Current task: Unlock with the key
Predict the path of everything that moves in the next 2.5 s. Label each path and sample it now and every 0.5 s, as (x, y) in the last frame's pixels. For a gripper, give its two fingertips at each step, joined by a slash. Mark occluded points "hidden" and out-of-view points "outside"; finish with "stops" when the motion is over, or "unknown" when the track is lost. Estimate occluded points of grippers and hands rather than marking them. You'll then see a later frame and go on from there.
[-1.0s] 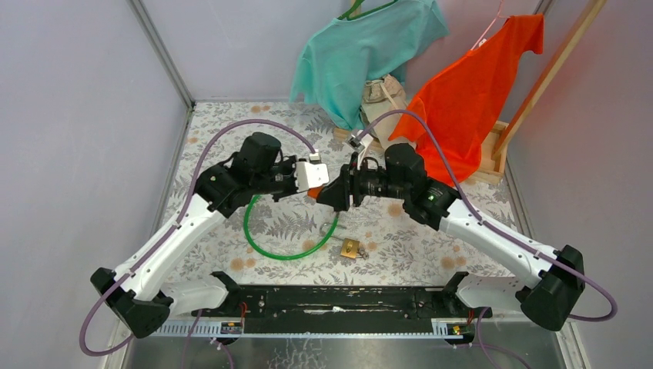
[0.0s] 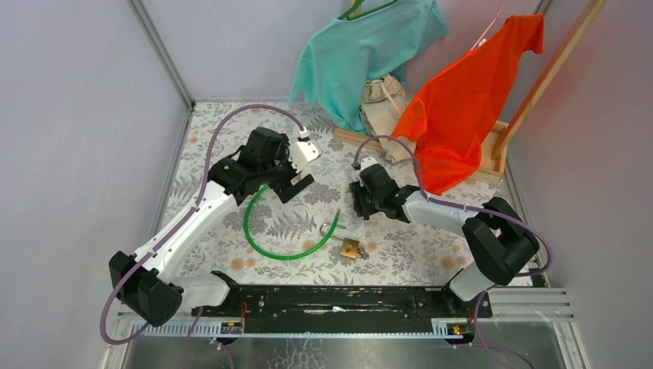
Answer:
robot's left gripper: (283, 163)/(299, 188) (269, 149)/(292, 168) (234, 150)/(262, 158) (239, 189)/(264, 192) (236, 172)/(262, 172) (233, 178)/(259, 177)
robot's right gripper: (357, 207)/(369, 203) (348, 209)/(372, 200) (381, 171)/(410, 170) (444, 185)/(471, 198) (447, 183)/(474, 195) (434, 179)/(461, 185)

